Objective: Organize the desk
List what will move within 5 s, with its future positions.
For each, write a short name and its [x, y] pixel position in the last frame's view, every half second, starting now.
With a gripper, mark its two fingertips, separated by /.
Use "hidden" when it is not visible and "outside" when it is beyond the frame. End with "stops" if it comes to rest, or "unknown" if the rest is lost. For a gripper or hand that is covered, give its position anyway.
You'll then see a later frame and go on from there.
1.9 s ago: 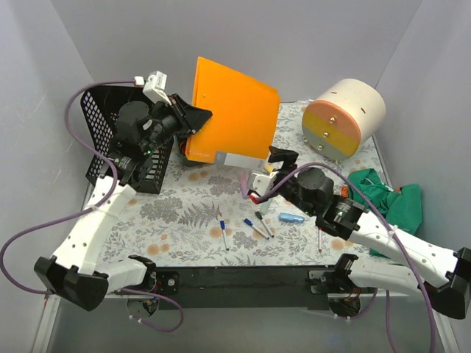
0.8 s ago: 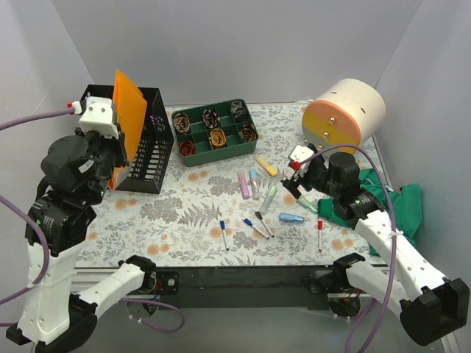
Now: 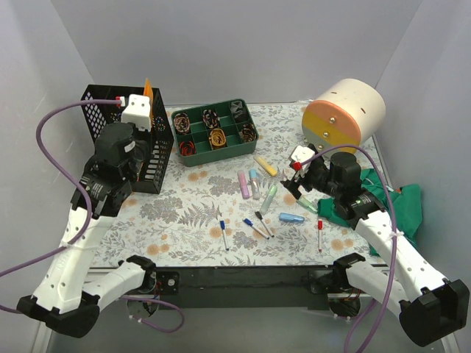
orange folder: [146, 129] [146, 128] [147, 133] [147, 134] [146, 134] [145, 130] [147, 122] [150, 113] [145, 115] stops
black mesh file rack: [128, 138] [128, 138] [128, 138] [128, 138] [128, 138] [128, 138] [128, 134] [129, 129] stops
robot's left gripper: [142, 131]/[146, 131] [145, 129]/[148, 129] [146, 125]/[150, 126] [125, 96]/[151, 95] [116, 126]/[148, 121] [143, 148]/[150, 146] [137, 118]/[141, 118] [142, 117]/[145, 117] [120, 94]/[150, 91] [134, 117]/[162, 114] [169, 156]/[188, 157]
robot's right gripper: [281, 180]/[295, 157] [281, 180]/[296, 157] [281, 180]/[295, 158] [282, 180]/[296, 158] [283, 180]/[297, 158] [285, 179]/[300, 157] [285, 179]/[299, 157] [287, 179]/[301, 158] [288, 179]/[302, 158] [295, 175]/[311, 156] [306, 149]/[330, 143]

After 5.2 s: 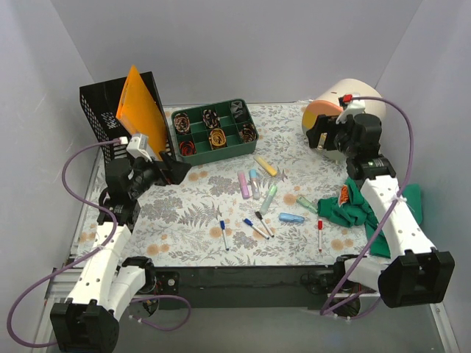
round cream drawer cabinet: [344, 118] [344, 118] [344, 118] [345, 117] [345, 117] [344, 117] [342, 118] [339, 118] [336, 118] stops
orange drawer: [334, 118] [334, 118] [334, 118] [335, 117] [336, 116] [334, 118] [329, 122] [325, 124] [322, 125] stops
robot's left gripper: [171, 163]/[190, 164] [173, 171]/[192, 172] stops
robot's right gripper: [308, 131]/[331, 130] [314, 119]/[330, 126] [320, 117]/[328, 122] [325, 118]/[333, 123] [328, 116]/[338, 123] [331, 116]/[336, 120] [326, 124]/[331, 128] [318, 129]/[323, 133] [314, 131]/[319, 135] [304, 131]/[316, 139] [301, 139]/[320, 145]

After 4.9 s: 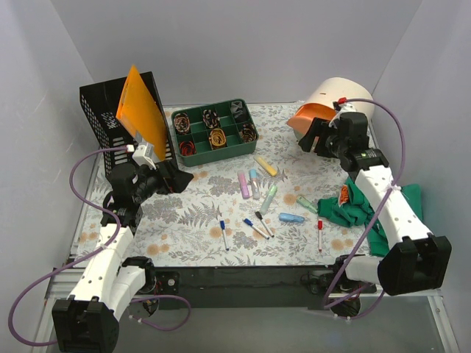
green highlighter: [269, 199] [269, 199] [269, 199] [269, 199] [269, 199] [269, 199] [269, 199] [269, 199] [269, 199] [285, 172] [309, 135]
robot's left gripper: [173, 174]/[192, 174] [174, 175]/[193, 175] [174, 174]/[193, 175] [174, 174]/[193, 175] [174, 175]/[193, 175] [180, 176]/[197, 178] [183, 179]/[199, 180] stops
robot's right gripper: [299, 142]/[318, 145] [311, 137]/[327, 121] [323, 135]/[332, 126] [321, 137]/[322, 136] [318, 138]/[330, 126] [292, 178]/[298, 160] [287, 220]/[279, 201] [274, 208]/[265, 196] [272, 206]/[268, 200] [269, 193]/[267, 187] [302, 128]/[306, 122]

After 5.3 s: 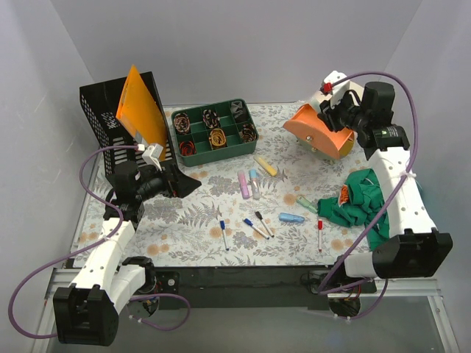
green highlighter: [324, 112] [330, 124] [332, 133] stops
pink highlighter: [244, 185] [244, 185] [244, 185] [244, 185] [243, 185] [241, 182] hidden [311, 106] [313, 110] [315, 117] [315, 122]
robot's left gripper: [185, 180]/[200, 182] [188, 181]/[203, 182] [224, 187]/[243, 184] [237, 182]/[253, 181] [235, 184]/[246, 185] [237, 184]/[242, 185] [251, 143]/[255, 147] [289, 101]/[291, 107] [314, 104]/[315, 111] [318, 96]/[320, 112] [280, 94]/[296, 122]
robot's right gripper: [319, 114]/[325, 109] [321, 120]/[334, 109] [323, 139]/[338, 127] [324, 149]/[339, 138] [322, 149]/[337, 138] [322, 149]/[337, 138] [328, 147]/[344, 137] [346, 143]/[365, 137] [349, 143]/[368, 137] [348, 143]/[368, 136] [325, 155]/[341, 141]

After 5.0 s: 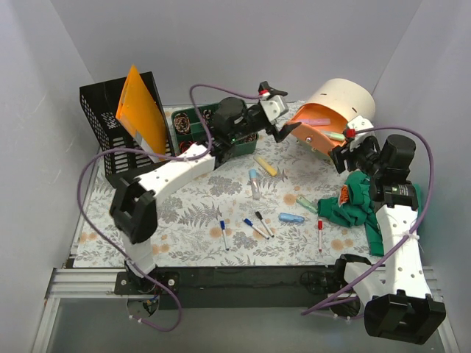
yellow highlighter: [266, 165] [266, 165] hidden [266, 165] [265, 166] [259, 160] [291, 133] [330, 108] [329, 118] [327, 126] hidden
robot's left gripper: [288, 95]/[302, 122] [229, 141]/[251, 162] [206, 160]/[230, 175] [203, 159]/[228, 174] [203, 161]/[228, 176] stops
robot's right gripper: [329, 151]/[346, 139] [298, 188]/[305, 169] [273, 194]/[280, 178] [262, 175]/[272, 163] [265, 174]/[272, 167] [265, 174]/[268, 170] [279, 143]/[282, 137] [338, 119]/[343, 115] [334, 126]/[340, 121] [329, 119]/[338, 111] [269, 152]/[273, 142]

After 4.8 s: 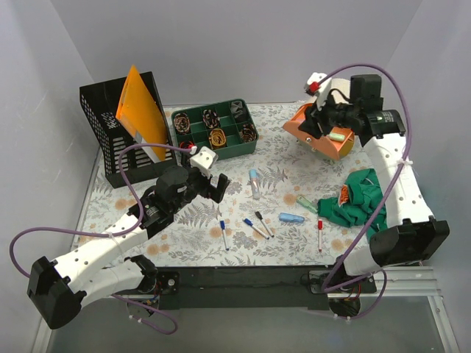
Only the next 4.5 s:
blue highlighter with clear cap: [255, 184] [255, 184] [255, 184] [255, 183] [257, 179] [281, 140] [324, 106] [321, 129] hidden hidden
robot's left gripper: [206, 164]/[229, 180] [201, 161]/[226, 176] stops
robot's right gripper: [298, 127]/[304, 118] [254, 179]/[259, 169] [252, 185]/[264, 177] [253, 184]/[261, 179] [258, 182]/[261, 179] [290, 131]/[293, 127] [325, 110]/[329, 107] [321, 119]/[331, 110] [308, 120]/[309, 118] [295, 150]/[295, 150]

